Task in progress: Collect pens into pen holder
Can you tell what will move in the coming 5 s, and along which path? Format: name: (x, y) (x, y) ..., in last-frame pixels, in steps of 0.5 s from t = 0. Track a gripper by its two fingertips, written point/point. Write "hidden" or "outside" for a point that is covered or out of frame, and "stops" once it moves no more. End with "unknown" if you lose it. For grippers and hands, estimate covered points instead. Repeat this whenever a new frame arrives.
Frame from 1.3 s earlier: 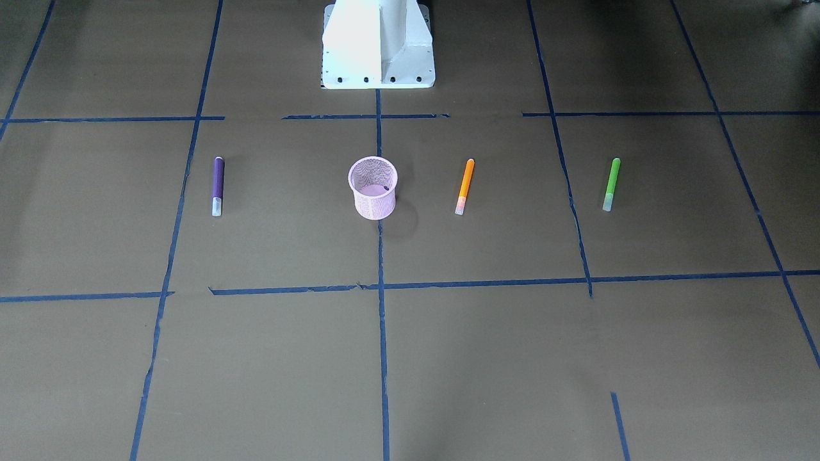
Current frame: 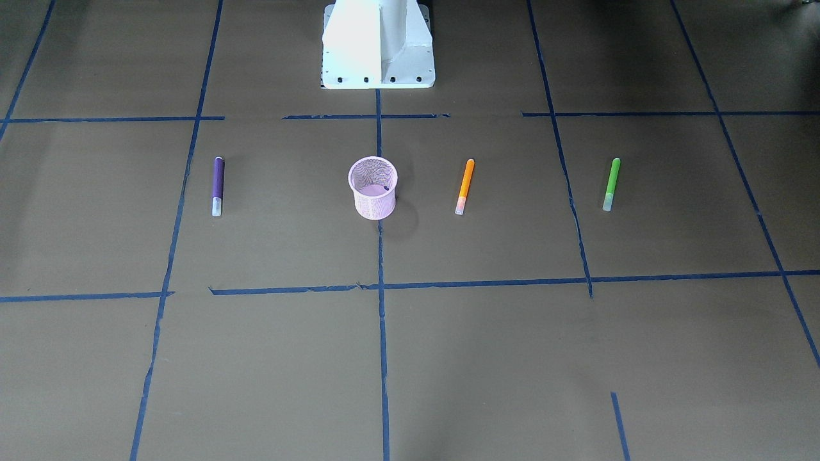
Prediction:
robot's left gripper: outside outside outside outside/(811, 182) (752, 220)/(704, 207) (698, 222)/(652, 211) (655, 213)/(613, 205) (635, 209)/(596, 201) (625, 205)/(590, 198) (627, 201)/(594, 195) (628, 200)/(596, 194)

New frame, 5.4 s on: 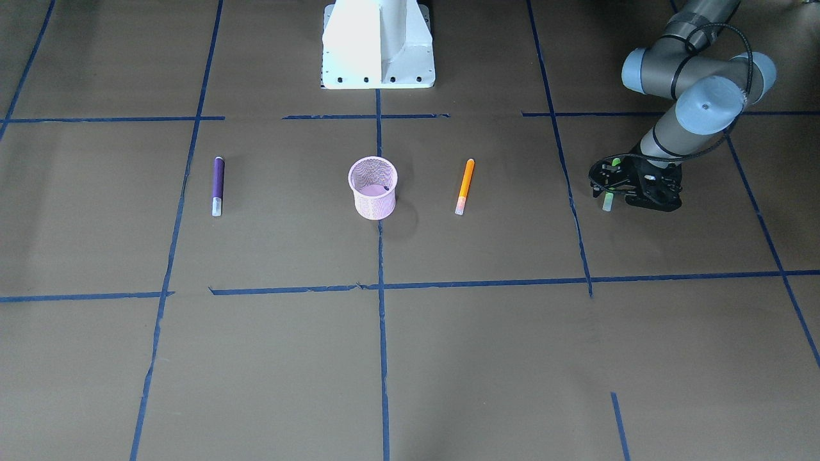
green pen: (611, 184) (609, 183) (606, 182) (605, 179) (562, 172) (498, 164) (446, 160) (423, 165) (400, 169) (382, 174) (377, 178)
robot's left gripper: (626, 200)/(595, 194) (619, 198)/(590, 192) (609, 196)/(597, 194) (604, 192)/(597, 190) (583, 198)/(575, 195) (504, 188)/(495, 183) (434, 174)/(426, 167) (381, 160)/(375, 152) (368, 164)/(362, 157) (377, 186)/(370, 179) (372, 193)/(366, 186)

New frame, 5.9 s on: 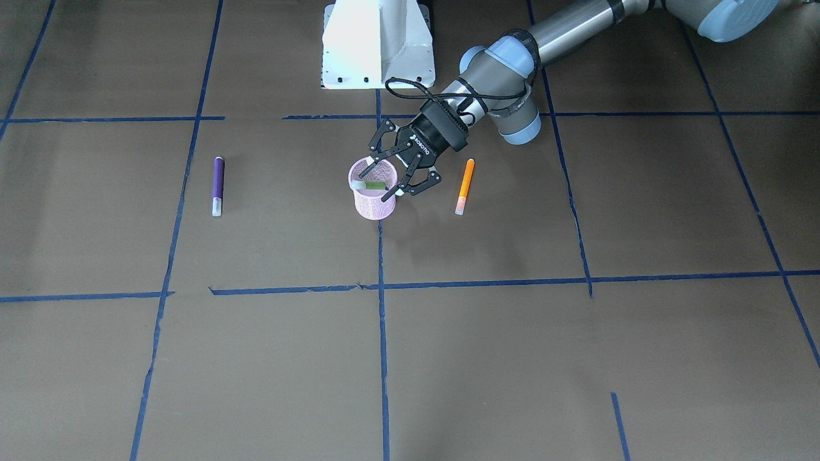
robot's left gripper: (376, 196)/(363, 182) (389, 196)/(356, 157) (414, 198)/(373, 158) (462, 201)/(415, 165) (522, 200)/(473, 168) (527, 201)/(478, 169) stops

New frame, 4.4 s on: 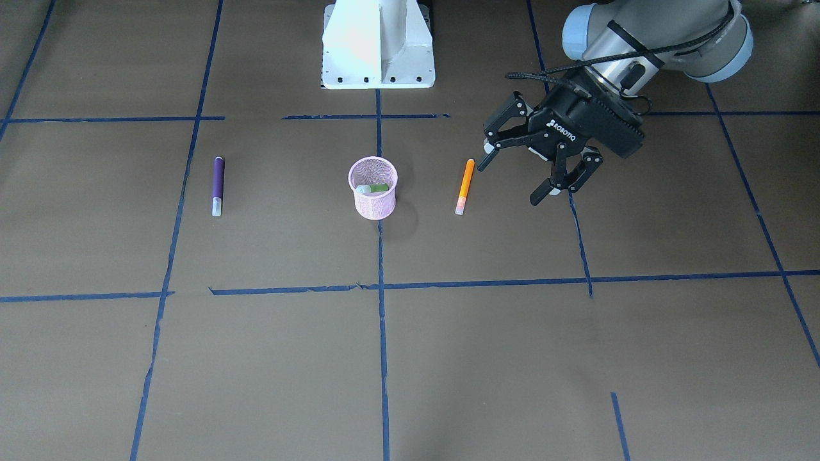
yellow pen: hidden hidden hidden hidden hidden hidden (4, 205) (79, 197) (199, 185) (298, 177) (338, 176)
robot's left gripper: (530, 201)/(482, 169) (531, 202)/(482, 170) (530, 202)/(482, 171) (530, 202)/(482, 171) (532, 205)/(483, 174) (556, 214)/(508, 188) (558, 213)/(512, 195) (533, 201)/(490, 185) (522, 201)/(480, 186) stops
robot's right gripper: outside outside outside outside outside outside outside (90, 221)/(78, 227) (272, 186)/(261, 192) (351, 178)/(341, 184) (387, 179)/(377, 184)

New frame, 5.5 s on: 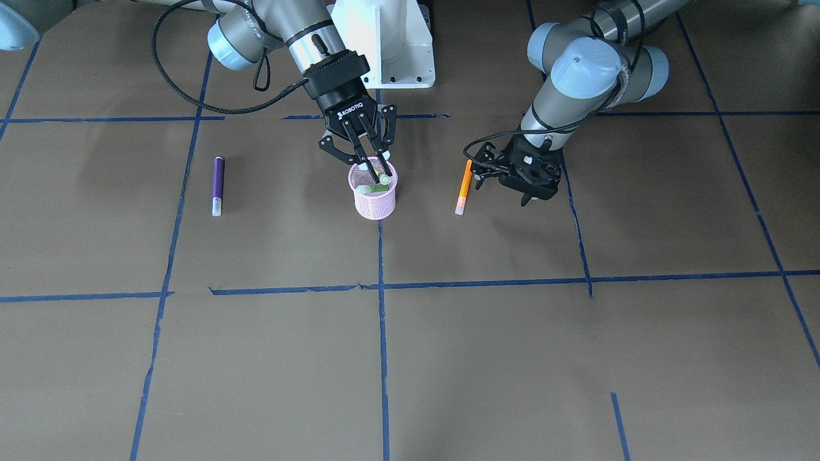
orange pen: (465, 187) (465, 187) (465, 187) (465, 187) (465, 187) (465, 187) (465, 187) (465, 187) (465, 187) (464, 187) (459, 171)
robot's left gripper: (520, 202)/(479, 187) (520, 203)/(479, 188) (520, 203)/(479, 188) (517, 203)/(475, 188) (503, 198)/(462, 182) (487, 194)/(446, 180) (482, 199)/(442, 186) (481, 199)/(442, 186) (479, 200)/(445, 189) (468, 199)/(455, 194) (466, 198)/(458, 196)
robot's right gripper: (390, 178)/(381, 183) (389, 180)/(381, 184) (394, 178)/(372, 189) (410, 154)/(365, 180) (384, 159)/(337, 187) (301, 173)/(245, 191) (256, 175)/(197, 186) (249, 175)/(190, 185) stops

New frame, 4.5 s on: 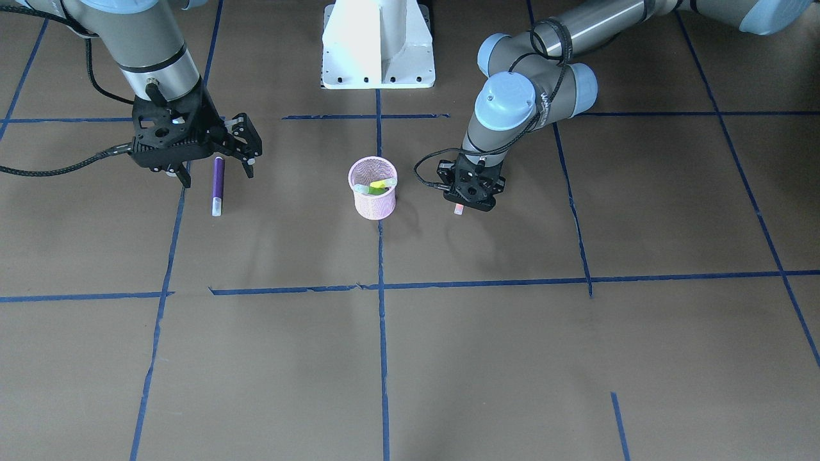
orange pen: (464, 187) (459, 169) (453, 152) (442, 141) (416, 145) (390, 148) (377, 157) (377, 168) (378, 180) stops
robot's left gripper: (467, 198)/(455, 195) (466, 198)/(458, 196) (467, 184)/(459, 180) (439, 147)/(431, 140) (415, 173)/(409, 165) (381, 155)/(376, 146) (365, 158)/(360, 149) (370, 176)/(365, 168) (373, 188)/(368, 180) (371, 188)/(366, 180) (381, 195)/(358, 161)
robot's right gripper: (248, 176)/(189, 185) (248, 175)/(189, 185) (238, 176)/(179, 185) (225, 179)/(166, 187) stops

